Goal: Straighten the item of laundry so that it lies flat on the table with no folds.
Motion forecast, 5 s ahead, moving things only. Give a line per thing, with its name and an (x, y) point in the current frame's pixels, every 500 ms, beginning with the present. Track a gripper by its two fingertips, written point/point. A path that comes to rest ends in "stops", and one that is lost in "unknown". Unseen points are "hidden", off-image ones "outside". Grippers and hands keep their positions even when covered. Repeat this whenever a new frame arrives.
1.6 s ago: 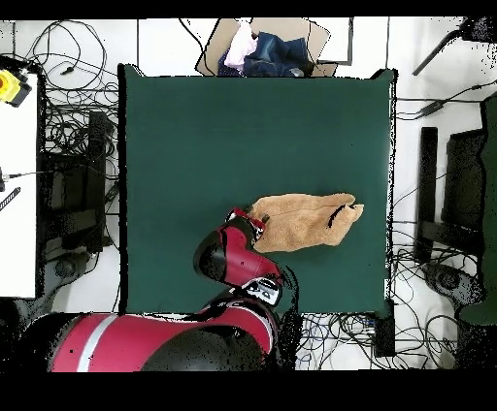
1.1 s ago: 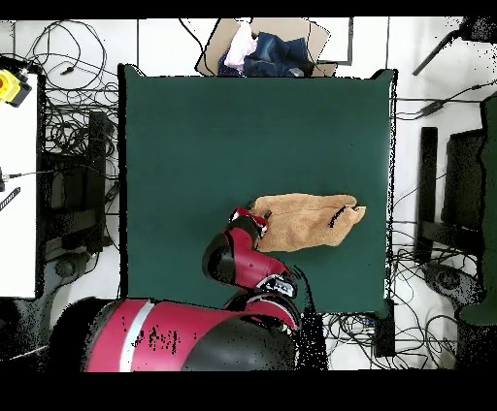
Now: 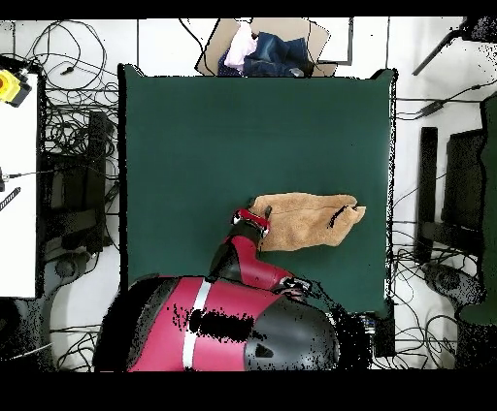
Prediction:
tan towel: (305, 221) (307, 220) (309, 219) (300, 218) (292, 220) (287, 219) (283, 218) (286, 216) (290, 214) (292, 210) (287, 209)
gripper: (254, 202)/(266, 207) (260, 204)/(260, 204) (259, 205)/(260, 205) (252, 208)/(252, 208) (237, 216)/(237, 216) (232, 219)/(232, 219) (226, 220)/(227, 220) (232, 218)/(233, 218) (243, 215)/(243, 215) (256, 218)/(257, 218) (254, 222)/(254, 223)

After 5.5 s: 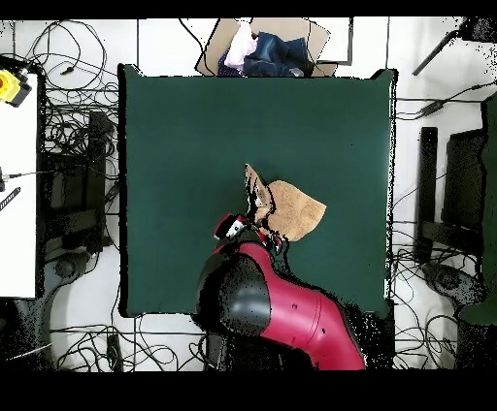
tan towel: (284, 208) (285, 205) (282, 205) (277, 206) (270, 206) (279, 204) (280, 202) (281, 202) (281, 203) (282, 207) (283, 214)
gripper: (255, 219)/(255, 219) (255, 198)/(256, 199) (243, 193)/(243, 193) (229, 193)/(230, 194) (213, 190)/(213, 190) (225, 187)/(225, 187) (279, 191)/(279, 191) (285, 201)/(285, 201) (285, 215)/(285, 215) (290, 233)/(291, 233) (298, 247)/(298, 247)

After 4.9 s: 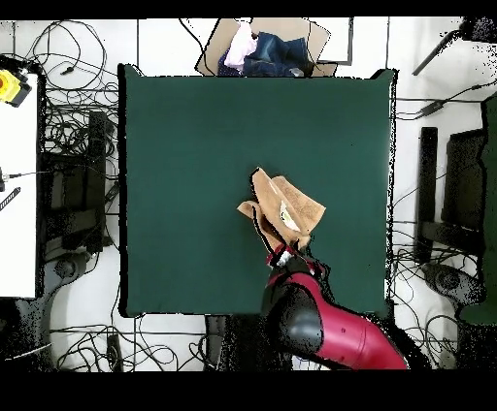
tan towel: (283, 212) (285, 221) (294, 236) (309, 251) (316, 255) (314, 253) (311, 250) (309, 249) (302, 246) (290, 240) (281, 235)
gripper: (296, 244)/(297, 244) (300, 256)/(300, 257) (316, 262)/(317, 262) (334, 278)/(334, 278) (334, 280)/(334, 280) (315, 273)/(315, 274) (279, 261)/(280, 261) (268, 251)/(269, 251) (255, 239)/(255, 239) (233, 231)/(233, 231) (220, 222)/(221, 222)

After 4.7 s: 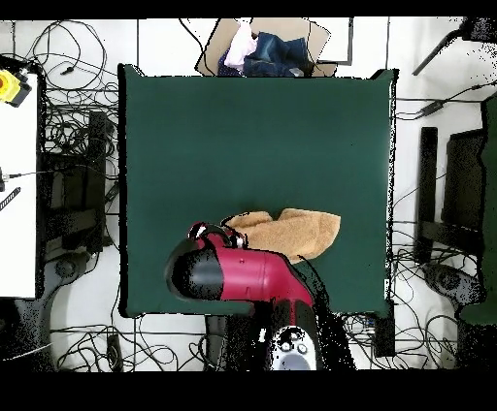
tan towel: (284, 237) (280, 233) (278, 233) (280, 230) (276, 221) stops
gripper: (225, 228)/(225, 228) (219, 217)/(220, 217) (219, 214)/(219, 214) (226, 208)/(226, 208) (222, 206)/(237, 212) (222, 204)/(237, 210) (221, 206)/(236, 212) (224, 215)/(238, 221) (241, 230)/(255, 238) (257, 245)/(270, 252) (248, 257)/(261, 264)

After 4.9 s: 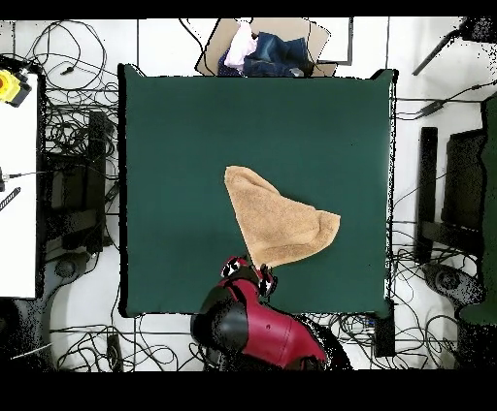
gripper: (250, 256)/(263, 264) (240, 258)/(253, 265) (239, 261)/(252, 268) (244, 261)/(256, 268) (249, 251)/(261, 258) (251, 238)/(264, 244) (251, 232)/(264, 238) (251, 234)/(263, 240) (251, 239)/(264, 244) (251, 244)/(264, 248) (249, 249)/(261, 254)

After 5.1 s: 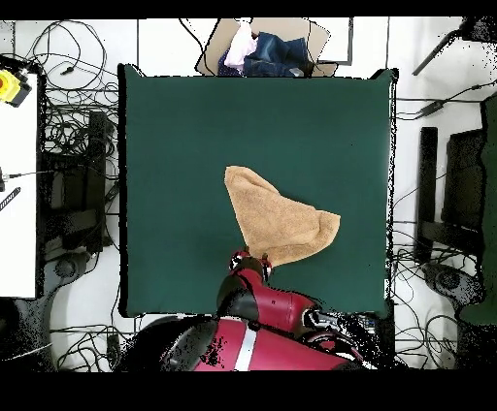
gripper: (248, 250)/(261, 255) (245, 258)/(258, 262) (244, 265)/(256, 269) (252, 270)/(265, 274) (254, 273)/(266, 277) stops

